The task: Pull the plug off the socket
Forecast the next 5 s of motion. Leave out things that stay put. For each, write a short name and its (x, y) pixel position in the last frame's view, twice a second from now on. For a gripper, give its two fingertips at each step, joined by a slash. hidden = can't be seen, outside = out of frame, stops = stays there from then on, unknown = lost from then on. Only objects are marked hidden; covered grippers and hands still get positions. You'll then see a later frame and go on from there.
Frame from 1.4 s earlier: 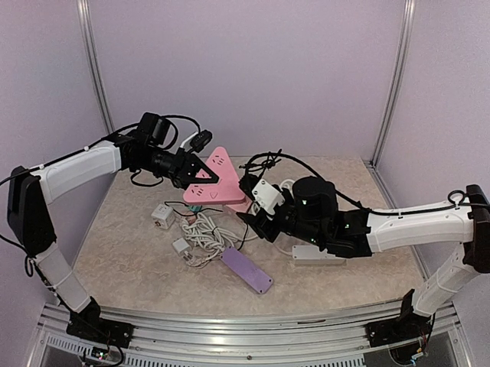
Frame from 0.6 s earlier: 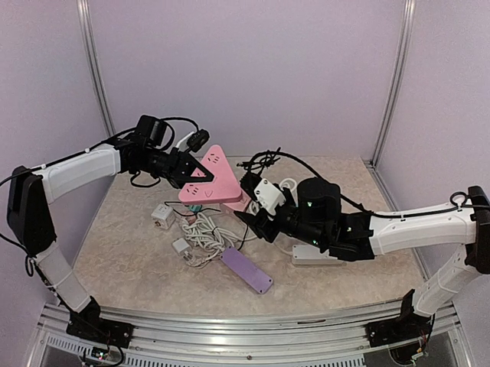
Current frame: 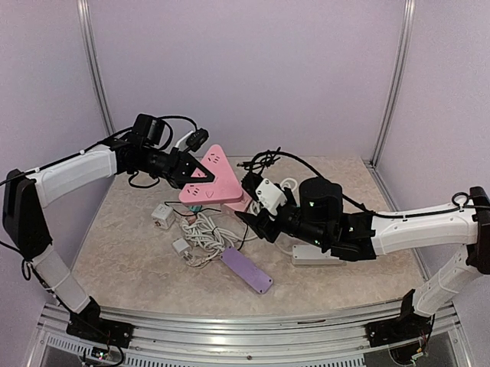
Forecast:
robot's left gripper: (214, 183)/(213, 178) (220, 186)/(221, 183) (215, 183)/(214, 179) (213, 182)/(212, 178) (217, 184)/(218, 181) (213, 183)/(212, 179) (212, 183)/(211, 179) (213, 185)/(214, 182) (213, 182)/(212, 179) stops

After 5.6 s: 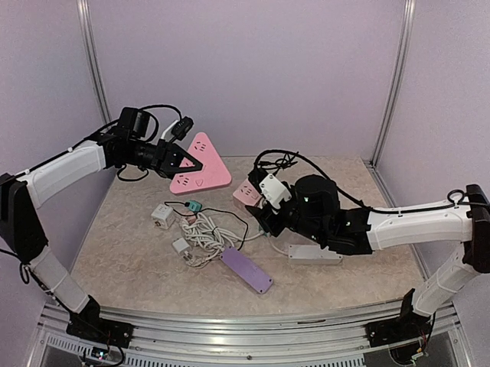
pink triangular power strip: (201, 167) (199, 166) (167, 211) (155, 232) (154, 238) (152, 244) (148, 248) (142, 249) (138, 251) stops
pink cube socket: (248, 196) (259, 192) (270, 191) (273, 192) (273, 192) (271, 194) (266, 197) (255, 203) (246, 207) (245, 206) (238, 202)
light blue charger plug with black cable: (263, 179) (275, 177) (287, 176) (289, 177) (289, 177) (289, 179) (284, 182) (271, 186) (261, 188) (259, 187) (252, 184)
white power strip: (315, 255) (316, 255) (322, 255) (325, 255) (325, 255) (325, 256) (324, 258) (322, 259) (321, 261) (320, 260) (315, 259)
coiled white cord with plug: (276, 199) (284, 197) (294, 196) (296, 196) (296, 196) (297, 198) (293, 201) (284, 207) (276, 211) (275, 210) (269, 206)
robot's left gripper: (203, 171)/(202, 168) (199, 169)/(200, 166) (163, 213)/(170, 211) (150, 232)/(158, 229) (149, 235)/(159, 229) (141, 235)/(160, 225) (121, 212)/(145, 200) (180, 179)/(196, 172) (221, 202)/(231, 196) (234, 209)/(242, 200) (239, 212)/(244, 205)
robot's right gripper: (247, 206)/(263, 189) (258, 201)/(275, 186) (269, 200)/(286, 185) (271, 200)/(289, 186) (271, 201)/(289, 186) (271, 200)/(288, 186) (270, 205)/(285, 189) (255, 216)/(269, 196) (248, 219)/(261, 198) stops

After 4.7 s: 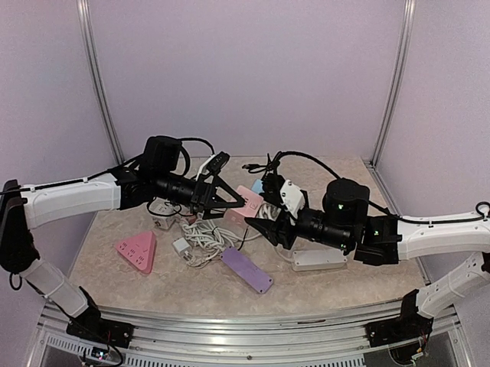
pink cube socket: (244, 206) (232, 199) (219, 192) (214, 193) (211, 192) (210, 192) (210, 192) (210, 191) (209, 191) (207, 190) (205, 185)
light blue charger plug with black cable: (258, 187) (247, 182) (235, 177) (229, 177) (227, 176) (227, 176) (227, 176) (227, 174) (227, 174) (225, 174) (221, 169)
white power strip: (319, 260) (311, 258) (303, 257) (293, 254) (293, 251) stops
coiled white cord with plug: (275, 209) (263, 203) (252, 197) (249, 196) (249, 195) (249, 195) (249, 194) (251, 188) (251, 187) (251, 187) (246, 183)
robot's left gripper: (237, 213)/(244, 203) (239, 211)/(244, 203) (214, 194)/(219, 185) (208, 195)/(210, 191) (206, 189)/(206, 187) (207, 189)/(205, 188) (208, 189)/(206, 188) (209, 188)/(206, 188) (206, 186)/(203, 186) (206, 188)/(202, 185) (202, 182)/(200, 180)
robot's right gripper: (246, 219)/(260, 197) (247, 219)/(261, 197) (258, 188)/(288, 165) (240, 201)/(261, 199) (235, 200)/(249, 205) (236, 198)/(245, 203) (234, 197)/(243, 202) (236, 194)/(239, 196) (237, 194)/(239, 195) (239, 197)/(241, 197) (239, 191)/(247, 193)

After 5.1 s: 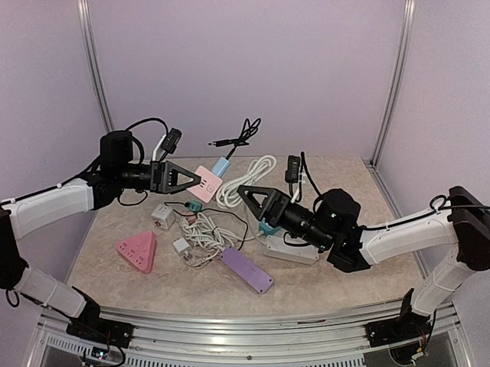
pink cube socket: (204, 184) (202, 187) (204, 192) (206, 197) (207, 200) (204, 196) (204, 193) (204, 191) (205, 191) (207, 192) (209, 195)
light blue charger plug with black cable: (220, 167) (217, 170) (221, 175) (224, 180) (225, 182) (223, 179) (222, 177) (222, 175) (223, 176) (225, 178) (227, 182)
coiled white cord with plug: (245, 182) (240, 187) (245, 194) (248, 199) (249, 200) (250, 199) (251, 202) (252, 205) (250, 208) (248, 211) (248, 216)
robot's left gripper: (201, 180)/(199, 179) (196, 183)/(197, 182) (199, 184)/(197, 185) (204, 190)/(201, 192) (205, 192)/(202, 195) (202, 189)/(198, 189) (201, 188)/(198, 187) (201, 187)/(198, 185) (202, 184)/(200, 182) (203, 188)/(202, 185) (206, 194)/(206, 190)
robot's right gripper: (240, 189)/(247, 192) (239, 187)/(247, 194) (238, 191)/(248, 199) (237, 190)/(247, 196) (240, 190)/(243, 192) (240, 191)/(243, 192) (241, 194)/(244, 195) (243, 198)/(246, 199) (259, 193)/(268, 194) (283, 188)/(304, 185) (258, 204)/(281, 185)

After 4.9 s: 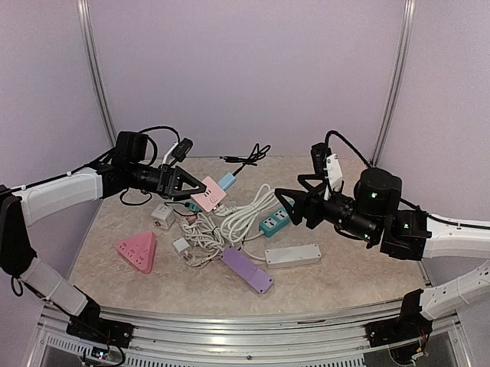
pink cube socket: (208, 194) (211, 198) (212, 200) (212, 200) (212, 200) (213, 200) (214, 202) (216, 206) (215, 203) (214, 203) (214, 207)
light blue charger plug with black cable: (227, 181) (229, 185) (231, 186) (232, 186) (232, 187) (234, 188) (236, 190) (238, 195) (238, 192) (237, 192) (237, 196)
coiled white cord with plug: (248, 214) (247, 221) (245, 225) (244, 226) (243, 227) (242, 228) (239, 231) (235, 236) (234, 235) (233, 236) (232, 239)
robot's left gripper: (205, 192)/(205, 189) (208, 197)/(208, 193) (209, 198)/(209, 193) (209, 198)/(209, 194) (209, 198)/(209, 194) (209, 198)/(210, 194) (214, 200)/(214, 197) (214, 205)/(214, 201) (214, 200)/(214, 195) (213, 202)/(213, 197) (212, 207)/(212, 202)
robot's right gripper: (275, 192)/(298, 179) (234, 219)/(254, 196) (222, 224)/(240, 200) (219, 223)/(234, 203) (218, 223)/(230, 207) (219, 222)/(227, 211) (223, 225)/(230, 214) (223, 231)/(230, 219) (223, 226)/(230, 215) (222, 227)/(229, 217) (221, 234)/(227, 222)

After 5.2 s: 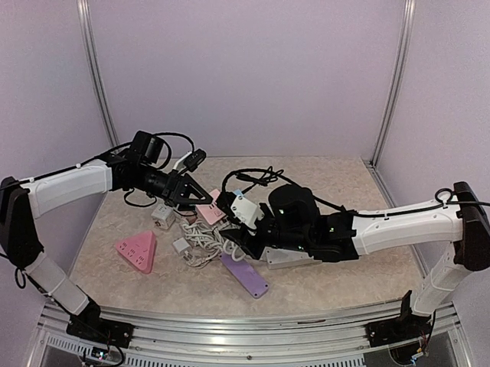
pink cube socket: (213, 206) (211, 203) (210, 200) (210, 198) (209, 202) (209, 203) (208, 202) (206, 199) (205, 197) (209, 201) (208, 201)
light blue charger plug with black cable: (236, 196) (233, 191) (232, 187) (231, 185) (231, 189) (231, 191) (231, 190) (229, 186) stops
robot's left gripper: (210, 205)/(211, 200) (208, 202)/(208, 196) (207, 197)/(207, 192) (208, 197)/(207, 192) (207, 200)/(207, 196) (207, 201)/(206, 197) (205, 200)/(205, 195) (204, 198)/(203, 193) (203, 195)/(201, 189) stops

